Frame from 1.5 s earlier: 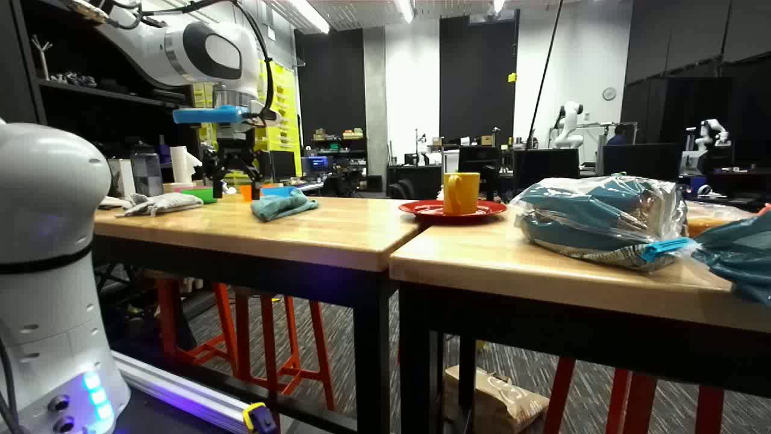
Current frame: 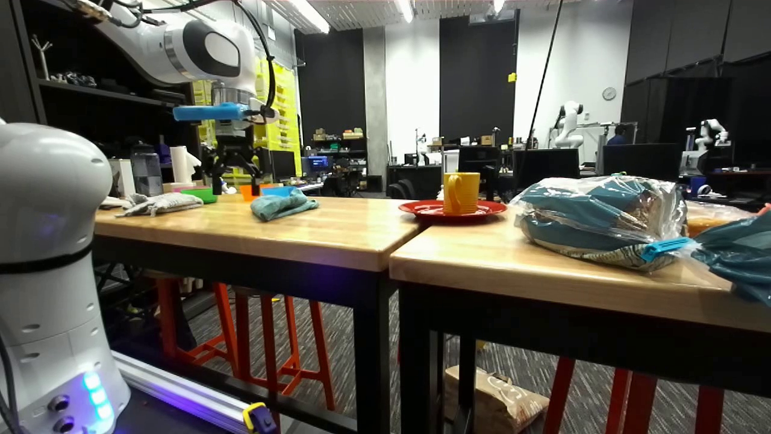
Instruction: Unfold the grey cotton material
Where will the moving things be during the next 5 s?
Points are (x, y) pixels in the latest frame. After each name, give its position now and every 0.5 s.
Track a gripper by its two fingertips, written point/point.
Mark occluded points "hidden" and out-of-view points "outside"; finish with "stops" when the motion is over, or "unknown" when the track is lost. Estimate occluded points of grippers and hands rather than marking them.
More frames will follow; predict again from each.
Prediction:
grey cotton towel: (160, 204) (160, 204) (160, 204) (160, 204) (160, 204) (160, 204) (161, 204) (162, 204) (163, 204) (170, 201) (183, 196)
gripper: (255, 198)/(220, 197) (255, 190)/(218, 190) (251, 183)/(214, 185) (238, 182)/(203, 181) (217, 189)/(183, 184) (207, 196)/(174, 189) (194, 205)/(162, 196) (182, 210)/(154, 202) (172, 208)/(164, 205) (185, 197)/(183, 196) (200, 179)/(198, 178)

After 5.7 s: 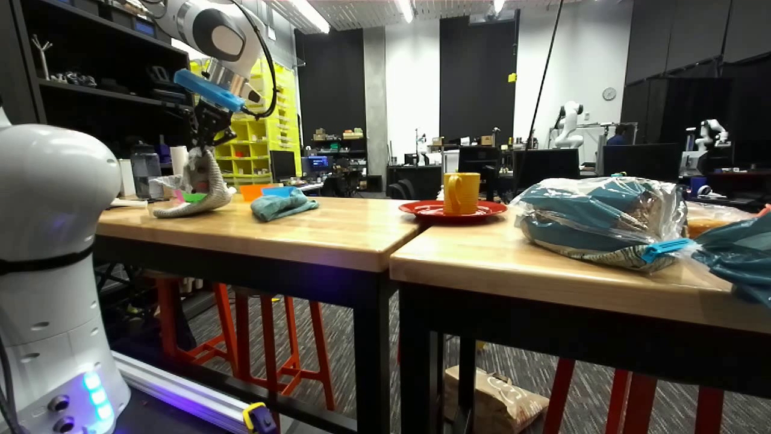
grey cotton towel: (202, 189) (217, 176) (231, 163) (240, 156) (238, 163) (229, 175) (216, 187) (198, 198) (192, 203) stops
gripper: (199, 159)/(197, 158) (211, 135)/(209, 134) (232, 113)/(230, 112) (232, 109)/(230, 108) (231, 112)/(229, 111) (211, 129)/(209, 129) (196, 147)/(194, 146) (196, 159)/(180, 154) (208, 164)/(176, 153) (213, 184)/(189, 179) (213, 197)/(209, 197)

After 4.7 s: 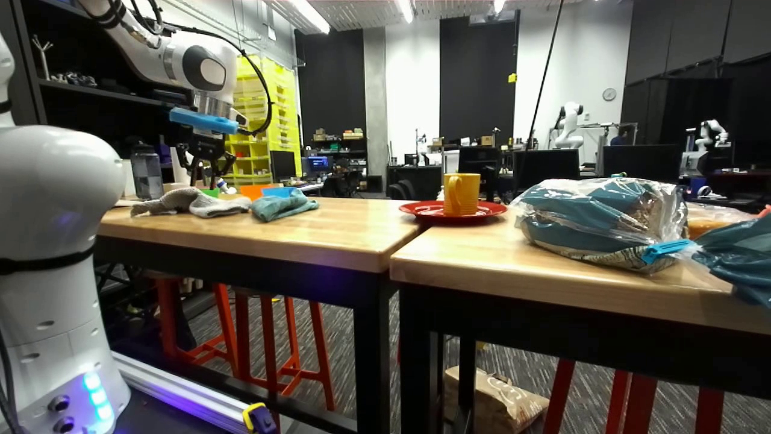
grey cotton towel: (192, 203) (192, 203) (192, 203) (192, 203) (190, 203) (187, 204) (184, 208) (198, 214) (206, 216) stops
gripper: (212, 191)/(194, 187) (216, 198)/(216, 198) (229, 197)/(229, 197) (233, 201)/(233, 201) (228, 211)/(228, 211) (216, 214)/(215, 214) (207, 218)/(207, 218) (220, 222)/(220, 222) (229, 221)/(228, 221) (242, 201)/(222, 202) (240, 188)/(221, 190)

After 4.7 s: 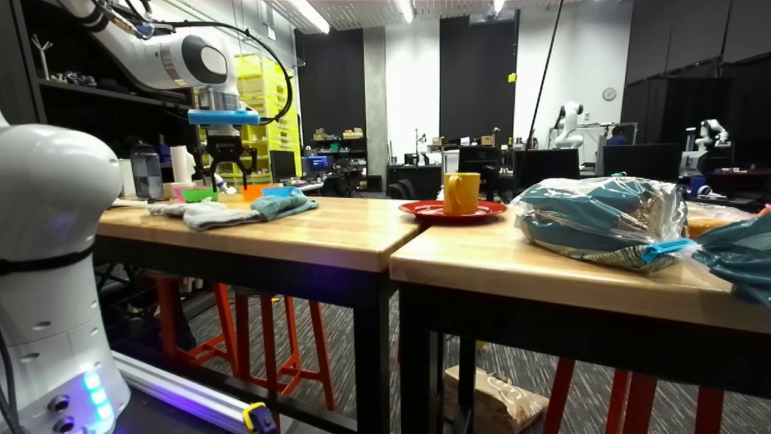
grey cotton towel: (206, 216) (206, 216) (206, 216) (206, 216) (206, 216) (206, 216) (198, 215) (186, 213) (175, 211) stops
gripper: (245, 192)/(218, 193) (237, 187)/(229, 188) (238, 191)/(237, 191) (223, 195)/(222, 195) (199, 199)/(199, 199) (191, 209)/(190, 209) (188, 211)/(188, 211) (167, 210)/(167, 210) (139, 210)/(139, 210) (143, 204)/(143, 204) (161, 196)/(152, 195)

